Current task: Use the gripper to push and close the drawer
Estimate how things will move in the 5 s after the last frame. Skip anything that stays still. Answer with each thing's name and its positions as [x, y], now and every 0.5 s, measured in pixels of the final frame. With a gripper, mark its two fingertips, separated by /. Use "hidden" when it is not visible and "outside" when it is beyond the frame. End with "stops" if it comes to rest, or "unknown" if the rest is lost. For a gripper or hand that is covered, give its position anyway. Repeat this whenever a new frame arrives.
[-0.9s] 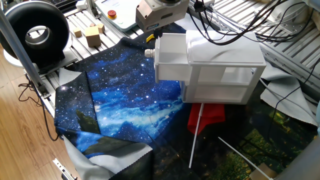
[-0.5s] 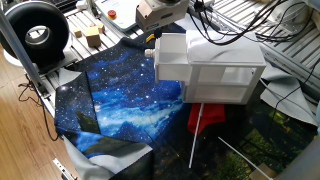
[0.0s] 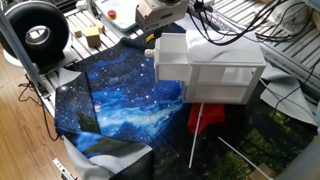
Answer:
gripper: [157, 36]/[159, 35] [157, 36]/[159, 36] [158, 36]/[160, 36] [158, 38]/[160, 37] [159, 39]/[160, 39] [160, 40]/[161, 40] stops

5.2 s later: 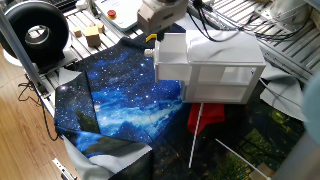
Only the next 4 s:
white plastic drawer: [189, 58] [189, 58] [189, 58] [190, 58] [195, 58] [200, 58] [207, 59] [215, 59] [222, 60]
gripper: [160, 39]/[162, 38] [140, 27]/[142, 26] [134, 37]/[135, 37] [141, 44]/[143, 43] [153, 40]/[155, 39] [162, 40]/[164, 39] [174, 43]/[175, 42] [184, 46]/[185, 45] [184, 46]/[185, 45]

